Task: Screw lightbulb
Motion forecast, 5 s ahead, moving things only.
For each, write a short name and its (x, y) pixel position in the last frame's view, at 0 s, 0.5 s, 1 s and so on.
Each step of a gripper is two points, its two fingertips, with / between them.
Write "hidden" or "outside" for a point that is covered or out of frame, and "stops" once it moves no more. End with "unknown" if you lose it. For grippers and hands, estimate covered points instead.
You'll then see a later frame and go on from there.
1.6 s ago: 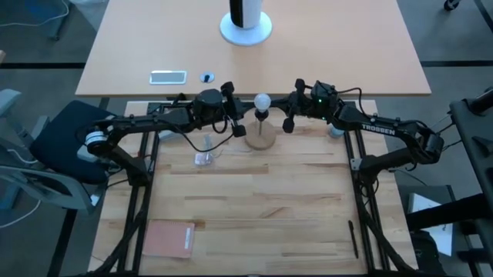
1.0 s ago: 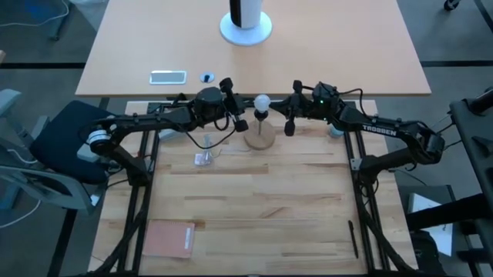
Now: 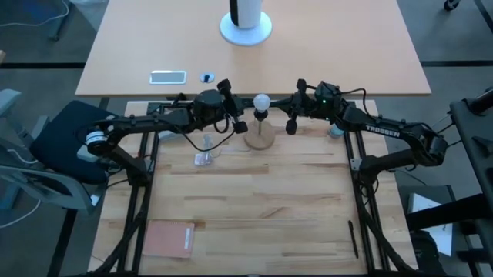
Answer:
robot's right gripper: (273, 103)/(273, 103) (272, 100)/(272, 100) (274, 102)/(274, 102) (272, 104)/(272, 104) (272, 104)/(272, 104) (273, 104)/(273, 104) (272, 101)/(272, 101) (270, 105)/(270, 105) (272, 101)/(272, 101) (276, 105)/(276, 105) (267, 111)/(268, 106)

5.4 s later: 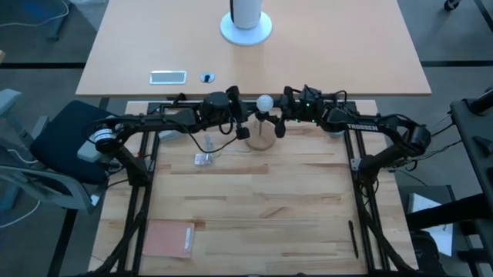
white light bulb: (264, 104) (268, 105) (279, 106) (277, 139) (268, 145) (267, 147) (265, 150) (264, 152) hidden hidden hidden
robot's left gripper: (257, 109)/(257, 109) (259, 109)/(259, 109) (248, 102)/(248, 102) (257, 129)/(257, 129) (258, 143)/(258, 154) (262, 139)/(265, 154) (269, 141)/(273, 155) (263, 147)/(266, 158) (224, 166)/(227, 176) (213, 166)/(219, 176) (215, 163)/(221, 173)
robot's right gripper: (260, 114)/(263, 104) (259, 112)/(262, 102) (273, 113)/(275, 106) (277, 148)/(278, 141) (269, 152)/(269, 145) (267, 153)/(267, 146) (266, 155)/(266, 148) (269, 159)/(269, 149) (273, 160)/(273, 149) stops

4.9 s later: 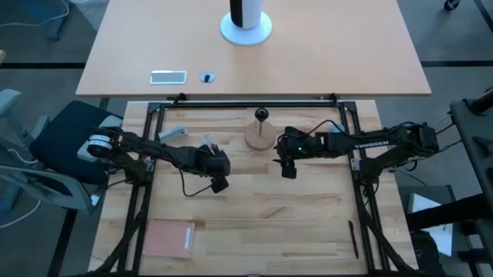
white light bulb: hidden (215, 165) (216, 165) (217, 165) (218, 165) (219, 165) (216, 167) hidden hidden (204, 187) (208, 189)
robot's left gripper: (216, 164)/(221, 174) (215, 162)/(221, 171) (218, 163)/(224, 171) (220, 162)/(226, 172) (219, 162)/(226, 172) (219, 163)/(226, 172) (218, 161)/(226, 172) (219, 160)/(227, 172) (212, 170)/(219, 181) (224, 166)/(229, 179) (220, 142)/(224, 158)
robot's right gripper: (273, 160)/(273, 149) (272, 160)/(273, 149) (271, 159)/(272, 149) (271, 159)/(272, 149) (271, 159)/(272, 149) (271, 159)/(272, 149) (271, 160)/(272, 149) (271, 160)/(272, 149) (271, 160)/(272, 149) (272, 160)/(272, 149) (296, 155)/(296, 144)

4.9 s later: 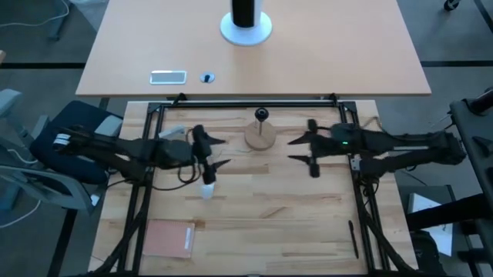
robot's left gripper: (226, 142)/(230, 159) (203, 140)/(209, 155) (192, 133)/(199, 146) (184, 132)/(192, 144) (161, 121)/(175, 126) (140, 115)/(155, 115) (158, 108)/(172, 115) (140, 103)/(156, 105) (146, 100)/(161, 103) (144, 97)/(159, 99) (144, 97)/(159, 99)
robot's right gripper: (288, 156)/(287, 144) (328, 154)/(328, 141) (327, 157)/(327, 145) (318, 162)/(317, 150) (315, 161)/(315, 150) (316, 160)/(317, 148) (316, 160)/(317, 148) (316, 158)/(317, 147) (316, 157)/(317, 146) stops

